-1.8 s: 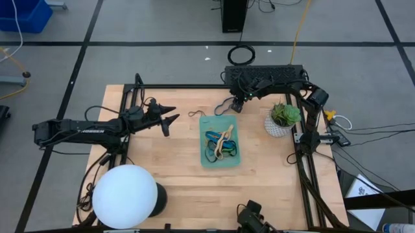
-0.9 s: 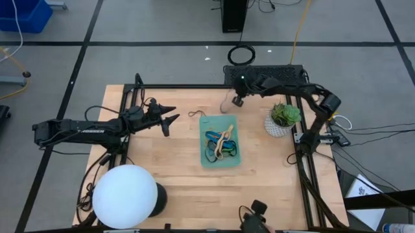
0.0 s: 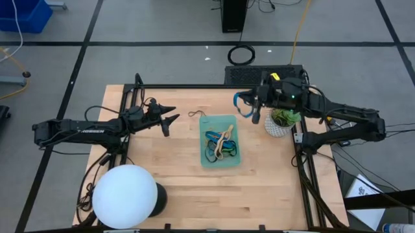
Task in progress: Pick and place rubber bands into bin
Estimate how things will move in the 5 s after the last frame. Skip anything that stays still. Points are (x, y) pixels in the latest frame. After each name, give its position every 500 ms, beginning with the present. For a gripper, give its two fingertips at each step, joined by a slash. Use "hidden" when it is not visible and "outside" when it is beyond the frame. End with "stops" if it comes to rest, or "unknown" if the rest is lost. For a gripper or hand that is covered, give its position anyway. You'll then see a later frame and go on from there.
blue rubber band: (243, 105) (227, 127) (222, 140) (221, 144) stops
robot's left gripper: (176, 108)/(180, 115) (176, 108)/(180, 115) (176, 108)/(180, 115) (176, 108)/(180, 115) (176, 108)/(180, 115) (176, 108)/(180, 115) (177, 110)/(180, 116) (178, 112)/(181, 118) (178, 105)/(183, 111) (185, 103)/(191, 108) (189, 111)/(194, 115)
robot's right gripper: (238, 93)/(238, 93) (222, 116)/(222, 116) (220, 134)/(220, 134) (222, 137)/(222, 137) (221, 137)/(221, 135) (219, 138)/(220, 132) (232, 134)/(233, 127) (246, 135)/(247, 127) stops

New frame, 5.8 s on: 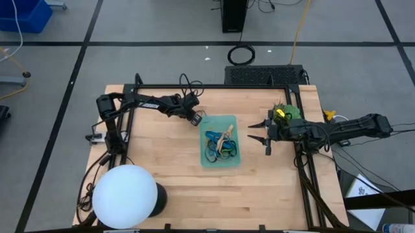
thin black rubber band: (198, 115) (199, 115) (198, 107) (206, 112) (214, 129) (215, 143) (214, 144) stops
robot's left gripper: (189, 114)/(191, 116) (190, 114)/(190, 114) (193, 104)/(193, 104) (203, 99)/(203, 99) (213, 126)/(213, 126) (216, 139)/(216, 139) (215, 141)/(215, 142) (217, 141)/(217, 142) (216, 140)/(217, 144) (211, 127)/(212, 135) (191, 117)/(193, 126)
robot's right gripper: (248, 134)/(249, 127) (248, 134)/(249, 127) (248, 134)/(249, 127) (248, 134)/(249, 127) (248, 134)/(249, 127) (248, 134)/(249, 127) (248, 134)/(249, 127) (248, 134)/(249, 127) (248, 134)/(249, 127) (252, 133)/(253, 126) (259, 129)/(260, 122)

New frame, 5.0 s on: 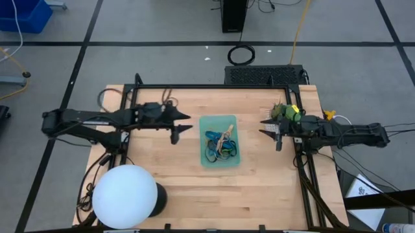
robot's left gripper: (191, 117)/(193, 126) (172, 116)/(173, 125) (163, 115)/(165, 122) (160, 115)/(162, 123) (164, 120)/(165, 127) stops
robot's right gripper: (259, 129)/(260, 122) (265, 126)/(266, 119) (270, 125)/(271, 118) (269, 126)/(270, 119) (263, 129)/(265, 122) stops

